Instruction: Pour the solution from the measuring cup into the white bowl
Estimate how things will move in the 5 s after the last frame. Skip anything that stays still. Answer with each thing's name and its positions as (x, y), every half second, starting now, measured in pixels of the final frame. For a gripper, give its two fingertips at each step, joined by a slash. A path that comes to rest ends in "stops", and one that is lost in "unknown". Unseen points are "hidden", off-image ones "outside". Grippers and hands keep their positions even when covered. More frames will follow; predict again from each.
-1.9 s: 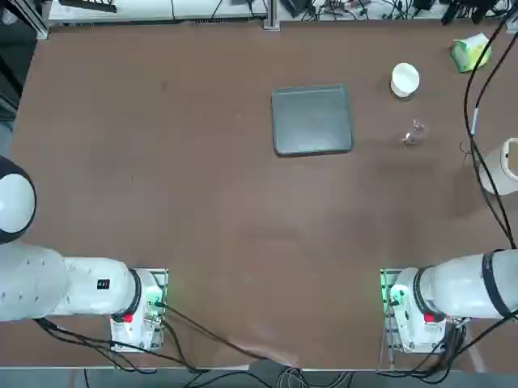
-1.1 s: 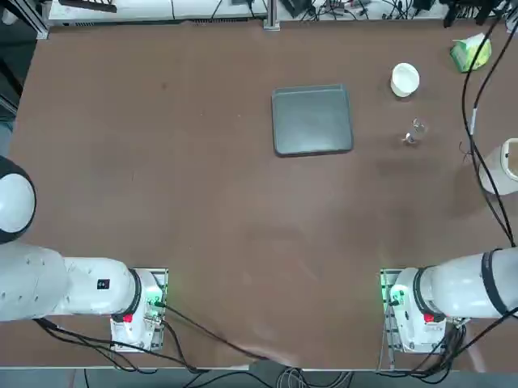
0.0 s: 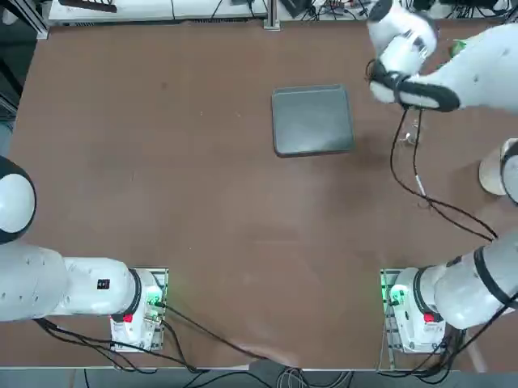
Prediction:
right gripper: (402, 89)/(422, 98) (402, 108)/(410, 126) (407, 115)/(410, 138) (413, 118)/(414, 140) (416, 119)/(416, 141) (416, 120)/(416, 141) (416, 122)/(415, 140) (415, 117)/(415, 133) (411, 94)/(412, 110) (406, 71)/(410, 87) (404, 66)/(408, 83)

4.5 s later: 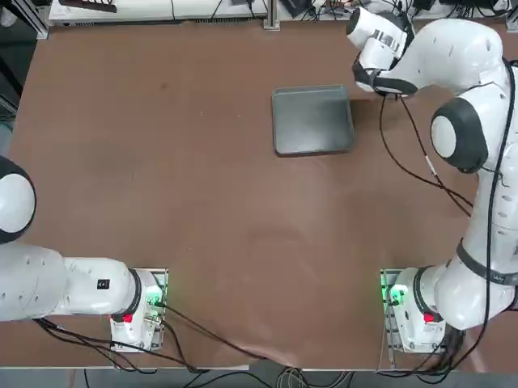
small clear measuring cup: hidden hidden hidden hidden (397, 67) (400, 67) (404, 68) (408, 67) (411, 65) (413, 67) (413, 70)
right gripper: (406, 71)/(410, 87) (404, 66)/(408, 83) (402, 62)/(407, 79) (400, 58)/(405, 76) (397, 59)/(405, 77) (397, 60)/(406, 77) (400, 61)/(409, 78) (403, 59)/(411, 78) (406, 57)/(413, 78) (409, 59)/(416, 79) (409, 62)/(418, 79)

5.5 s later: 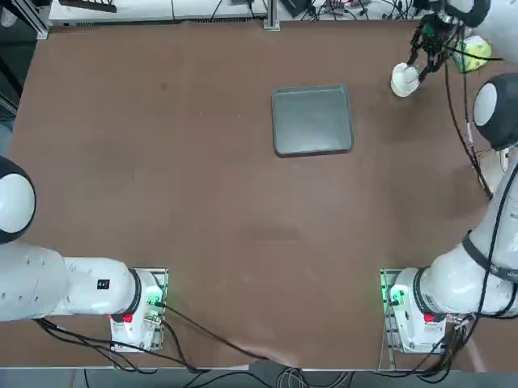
small clear measuring cup: (413, 73) (402, 86) (402, 124) (403, 140) (405, 139) (408, 137) stops
right gripper: (409, 65)/(420, 79) (401, 78)/(410, 96) (400, 117)/(404, 136) (403, 133)/(406, 152) (406, 132)/(408, 150) (409, 131)/(411, 149) (412, 130)/(414, 148) (413, 129)/(414, 148) (409, 124)/(409, 150) (400, 125)/(401, 150) (394, 114)/(398, 136)

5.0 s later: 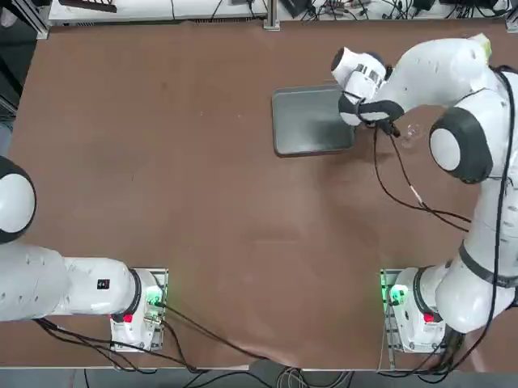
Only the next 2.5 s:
right gripper: (394, 114)/(398, 136) (390, 97)/(401, 115) (396, 79)/(415, 88) (410, 56)/(436, 56) (427, 35)/(456, 32) (438, 21)/(469, 19)

